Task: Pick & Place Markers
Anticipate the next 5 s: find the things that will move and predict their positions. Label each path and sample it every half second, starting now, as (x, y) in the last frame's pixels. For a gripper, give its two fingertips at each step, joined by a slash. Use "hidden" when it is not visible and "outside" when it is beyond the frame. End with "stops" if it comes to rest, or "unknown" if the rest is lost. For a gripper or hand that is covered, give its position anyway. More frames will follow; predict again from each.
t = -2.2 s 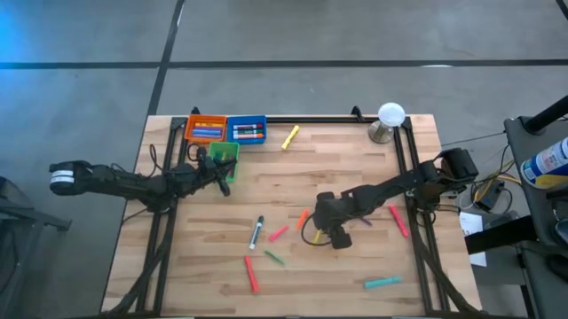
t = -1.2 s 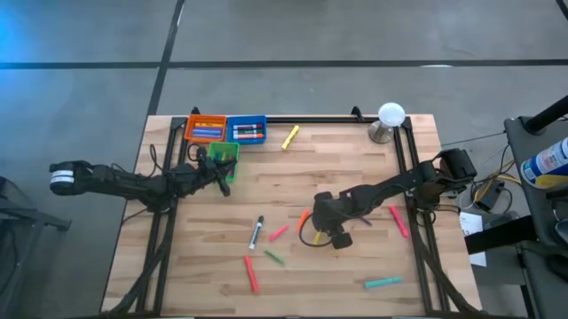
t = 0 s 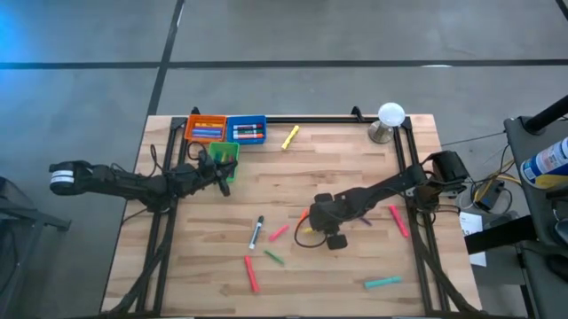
yellow crayon: (313, 229) (306, 229) (296, 226) (285, 212) (276, 199) (262, 191) (244, 178) (226, 165) (224, 161) stops
robot's left gripper: (238, 162)/(238, 163) (239, 162)/(240, 163) (240, 160)/(240, 160) (253, 171)/(254, 175) (265, 191)/(265, 197) (273, 193)/(273, 198) (250, 153)/(251, 155) (223, 141)/(224, 142) (223, 149)/(226, 151) (246, 163)/(246, 163) (242, 173)/(242, 173)
robot's right gripper: (320, 231)/(319, 229) (310, 232)/(309, 230) (299, 232)/(298, 229) (278, 214)/(278, 212) (269, 200)/(269, 197) (269, 200)/(268, 198) (270, 204)/(270, 199) (271, 204)/(271, 200) (271, 204)/(271, 200) (288, 212)/(288, 210) (343, 229)/(344, 227)

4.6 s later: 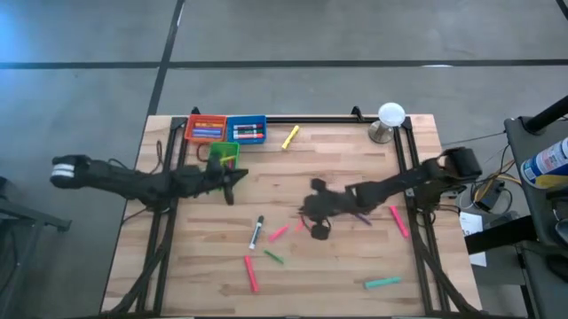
teal marker: (382, 282) (382, 282) (382, 282) (379, 279) (354, 260) (291, 201) (274, 192) (272, 194) (272, 193) (270, 190) (267, 189)
robot's left gripper: (248, 170)/(248, 170) (242, 173)/(242, 173) (242, 172)/(242, 172) (242, 173)/(242, 173) (242, 174)/(242, 174) (242, 174)/(242, 174) (242, 173)/(242, 173) (242, 175)/(242, 175) (250, 178)/(250, 178) (265, 185)/(266, 188) (270, 189)/(272, 194)
robot's right gripper: (298, 213)/(298, 212) (350, 237)/(351, 233) (378, 275)/(380, 263) (386, 288)/(386, 279) (359, 266)/(359, 264) (285, 196)/(285, 193) (277, 194)/(276, 191) (274, 196)/(274, 191) (292, 190)/(292, 189) (314, 187)/(314, 187) (315, 191)/(315, 191)

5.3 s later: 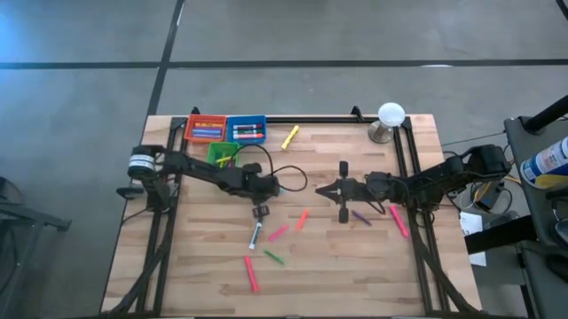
teal marker: (265, 189) hidden hidden hidden hidden hidden hidden hidden hidden (203, 128) (203, 128)
robot's left gripper: (265, 189)/(266, 192) (223, 141)/(224, 144) (201, 124)/(202, 126) (201, 126)/(201, 129) (199, 125)/(200, 128) (200, 124)/(202, 128) (199, 122)/(201, 129) (199, 125)/(202, 131) (233, 168)/(233, 168) (246, 199)/(246, 199) (270, 228)/(272, 235)

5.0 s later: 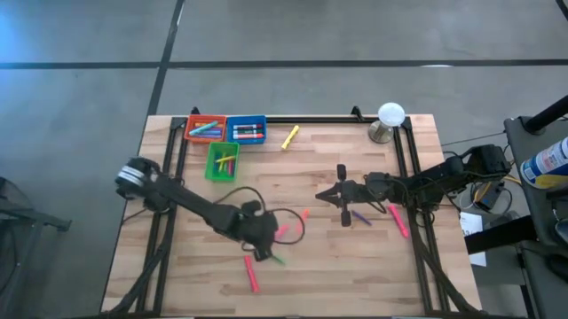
robot's left gripper: (270, 228)/(272, 235) (274, 230)/(276, 237) (270, 233)/(271, 235) (248, 188)/(249, 189) (215, 157)/(217, 158) (215, 161)/(216, 162) (215, 157)/(218, 160) (245, 156)/(246, 158) (241, 165)/(241, 165) stops
robot's right gripper: (315, 197)/(315, 197) (315, 197)/(315, 197) (316, 198)/(316, 197) (322, 223)/(322, 223) (325, 230)/(325, 230) (325, 230)/(325, 230) (325, 230)/(324, 230) (321, 220)/(321, 220) (323, 187)/(323, 186) (368, 214)/(375, 208) (384, 213)/(391, 209)

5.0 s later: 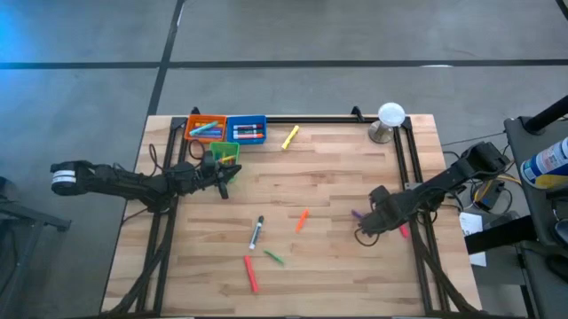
pink marker: (399, 221) (399, 221) (399, 221) (397, 222) (389, 226) (388, 225) (387, 225) (386, 235) (331, 214) hidden hidden
robot's right gripper: (384, 213)/(391, 209) (385, 218)/(390, 213) (397, 215)/(400, 211) (399, 215)/(401, 212) (386, 219)/(389, 215) (375, 229)/(377, 221) (373, 231)/(374, 226) (373, 234)/(373, 230) (317, 217)/(318, 213) (267, 189)/(267, 186) (257, 192)/(256, 188)

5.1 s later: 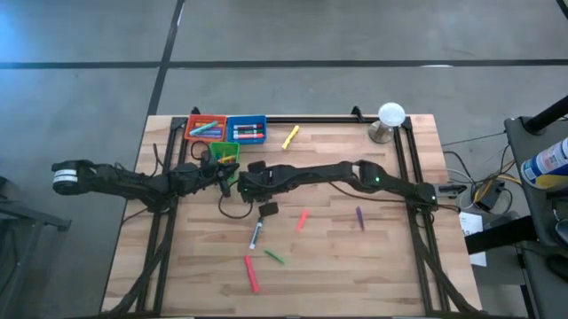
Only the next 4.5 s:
pink marker: hidden hidden hidden (269, 191) (267, 187) (267, 190) (268, 195) (267, 197) (268, 201) (269, 209)
robot's left gripper: (240, 165)/(240, 165) (239, 165)/(239, 165) (239, 165)/(239, 165) (239, 166)/(239, 166) (246, 171)/(247, 173) (266, 178)/(268, 184) (270, 185)/(272, 191) (269, 188)/(271, 193) (266, 188)/(268, 194) (268, 197)/(270, 203)
robot's right gripper: (257, 192)/(256, 189) (253, 196)/(252, 190) (253, 201)/(253, 198) (263, 196)/(263, 196) (309, 189)/(309, 188) (324, 188)/(324, 188) stops

